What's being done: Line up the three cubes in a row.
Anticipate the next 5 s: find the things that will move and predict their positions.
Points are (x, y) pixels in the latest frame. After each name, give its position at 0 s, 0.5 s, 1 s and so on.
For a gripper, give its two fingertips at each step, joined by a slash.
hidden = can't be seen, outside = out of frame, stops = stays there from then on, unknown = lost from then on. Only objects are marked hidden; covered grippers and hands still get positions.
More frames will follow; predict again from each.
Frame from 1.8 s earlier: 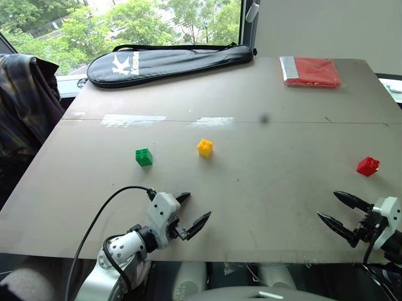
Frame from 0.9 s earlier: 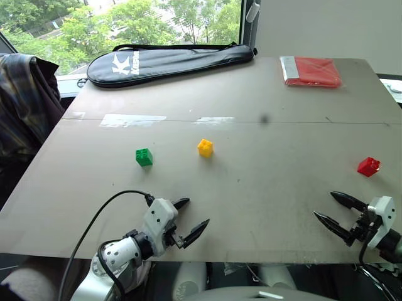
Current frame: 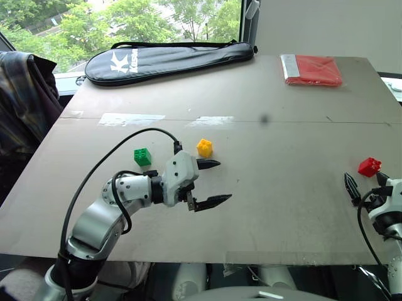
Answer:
red toy block: (369, 166) (369, 166) (367, 165) (339, 172) (310, 179) (288, 185) stops
green toy block: (143, 157) (143, 157) (143, 157) (143, 157) (143, 157) (143, 157) (143, 157) (143, 157) (143, 157) (143, 157) (162, 161)
left gripper: (220, 163)/(232, 195) (229, 163)/(239, 198) (234, 158)/(244, 193) (227, 164)/(236, 199) (219, 171)/(227, 206) (213, 177)/(219, 213) (208, 172)/(217, 204) (177, 161)/(198, 180) (146, 159)/(173, 166) (124, 162)/(153, 160) (149, 161)/(171, 165)
right gripper: (377, 172)/(345, 172) (383, 164)/(357, 158) (374, 162)/(363, 157) (340, 166)/(334, 169) (306, 170)/(304, 180) (278, 172)/(281, 192) (285, 165)/(288, 195) (300, 159)/(299, 190) (306, 157)/(303, 189) (305, 157)/(302, 188) (310, 159)/(305, 189)

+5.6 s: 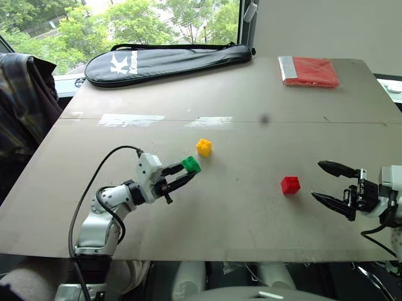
green toy block: (191, 166) (239, 182) (255, 186) stops
yellow toy block: (205, 148) (205, 148) (205, 148) (205, 148) (205, 148) (205, 148) (205, 148) (207, 149) (216, 163) (225, 177) (231, 186)
left gripper: (186, 164)/(196, 172) (236, 176)/(241, 189) (255, 178)/(256, 197) (249, 160)/(253, 187) (202, 138)/(221, 155) (196, 139)/(217, 151) (199, 140)/(219, 150) (201, 149)/(214, 152) (214, 158)/(223, 170) (227, 167)/(232, 188) (226, 174)/(230, 202)
right gripper: (318, 163)/(311, 192) (324, 171)/(316, 200) (326, 173)/(318, 201) (326, 169)/(317, 197) (325, 157)/(314, 185) (321, 151)/(309, 177) (319, 150)/(307, 177) (319, 152)/(307, 179) (320, 160)/(310, 188) (320, 169)/(312, 197) (321, 174)/(315, 202)

